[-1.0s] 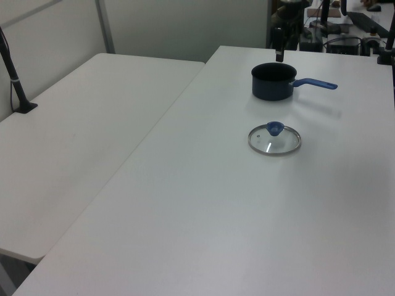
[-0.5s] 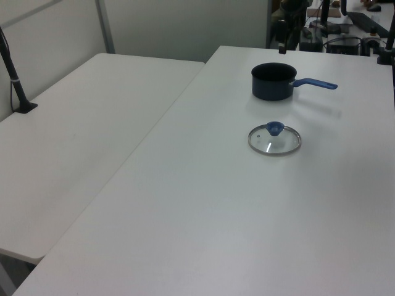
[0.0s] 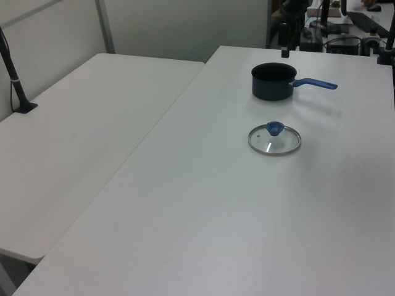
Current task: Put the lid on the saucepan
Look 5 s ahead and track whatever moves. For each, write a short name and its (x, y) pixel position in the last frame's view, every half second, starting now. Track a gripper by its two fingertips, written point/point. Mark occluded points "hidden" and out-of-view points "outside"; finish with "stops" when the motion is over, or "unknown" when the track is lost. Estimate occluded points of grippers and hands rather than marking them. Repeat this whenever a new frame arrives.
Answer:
glass lid with blue knob: (275, 138) (275, 138) (275, 138) (275, 138) (275, 138) (274, 138) (275, 132) (278, 103) (279, 76) (274, 74) (268, 70)
gripper: (295, 47)/(285, 58) (294, 70)/(287, 82) (288, 102)/(284, 117) (279, 114)/(274, 129) (275, 120)/(270, 135) (274, 125)/(270, 136) (274, 123)/(270, 133) (280, 90)/(275, 100) (283, 60)/(276, 68) (278, 64)/(269, 72) (273, 60)/(263, 67)

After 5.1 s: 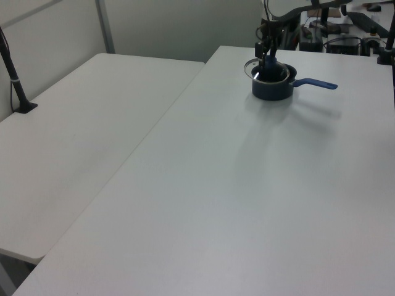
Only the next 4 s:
glass lid with blue knob: (267, 70) (268, 67) (273, 69) (274, 70) (276, 71) (279, 72) stops
gripper: (272, 60)/(262, 66) (272, 58)/(263, 64) (277, 59)/(268, 65) (278, 60)/(269, 66) (279, 61)/(270, 66) (282, 62)/(273, 67) (284, 62)/(275, 69) (287, 63)/(275, 72) (292, 48)/(280, 58)

